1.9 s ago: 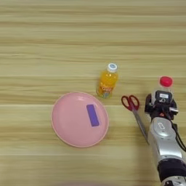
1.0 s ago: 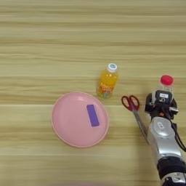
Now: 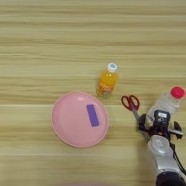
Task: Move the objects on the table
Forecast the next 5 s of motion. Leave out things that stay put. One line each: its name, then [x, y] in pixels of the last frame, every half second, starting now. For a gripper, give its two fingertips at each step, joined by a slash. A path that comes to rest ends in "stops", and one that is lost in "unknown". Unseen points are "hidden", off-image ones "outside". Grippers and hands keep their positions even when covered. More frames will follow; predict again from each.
black robot gripper: [144, 114]/[175, 122] [139, 121]/[171, 128] [141, 119]/[174, 125] [128, 129]/[160, 131] [120, 111]/[150, 111] [112, 93]/[141, 91] [105, 86]/[133, 84] [99, 88]/[126, 85] [109, 96]/[137, 94] [111, 102]/[140, 105] [114, 102]/[142, 106]

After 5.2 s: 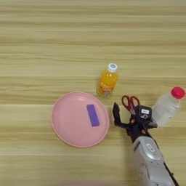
red-handled scissors: [133, 115] [133, 115] [133, 115] [133, 115] [132, 114] [128, 113] [124, 112] stops
black robot gripper: [115, 102]/[143, 107] [116, 106]/[143, 111] [117, 109]/[144, 115] [116, 109]/[141, 115] [113, 107]/[138, 113] [110, 105]/[134, 111] [108, 103]/[132, 108] [110, 101]/[137, 103] [104, 97]/[132, 97] [93, 98]/[121, 94] [87, 101]/[114, 95]

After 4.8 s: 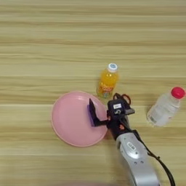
purple block: [93, 115] [93, 115] [93, 115] [93, 116] [93, 116] [96, 116] [97, 116] [96, 115] [95, 114] [94, 112] [105, 106]
pink plate: [80, 119] [80, 119] [80, 119] [80, 119] [81, 119] [83, 119] [85, 120] stops
black robot gripper: [90, 98]/[117, 93] [83, 105]/[109, 98] [79, 112]/[103, 105] [79, 114]/[104, 108] [79, 117]/[104, 111] [80, 118]/[105, 113] [82, 119]/[104, 114] [85, 117]/[102, 113] [88, 115]/[100, 112] [91, 113]/[99, 111] [101, 107]/[109, 105]

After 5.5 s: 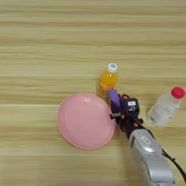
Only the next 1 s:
purple block: [116, 100] [120, 103] [121, 109]
black robot gripper: [112, 101]/[120, 100] [116, 105]/[125, 103] [117, 110]/[126, 109]

